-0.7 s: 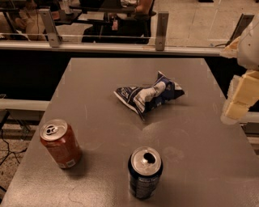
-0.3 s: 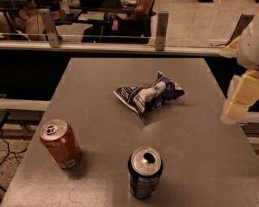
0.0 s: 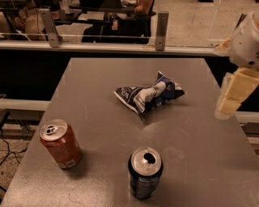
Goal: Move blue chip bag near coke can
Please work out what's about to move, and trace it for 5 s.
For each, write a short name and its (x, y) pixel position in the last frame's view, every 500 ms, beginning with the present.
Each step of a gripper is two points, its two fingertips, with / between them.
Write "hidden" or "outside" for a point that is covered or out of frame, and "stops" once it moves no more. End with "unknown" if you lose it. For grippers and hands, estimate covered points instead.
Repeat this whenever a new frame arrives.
blue chip bag: (149, 95) (149, 95) (149, 95) (149, 95) (149, 95) (147, 98) (143, 100) (129, 108) (118, 113) (109, 116) (107, 120)
robot gripper: (221, 116)/(214, 53) (201, 108)/(192, 52) (189, 104)/(176, 54) (181, 103)/(164, 59) (174, 101)/(157, 68) (167, 94)/(158, 80) (161, 89)/(156, 81) (147, 93)/(142, 85) (135, 97)/(130, 89) (126, 100)/(121, 91) (122, 103)/(116, 94)

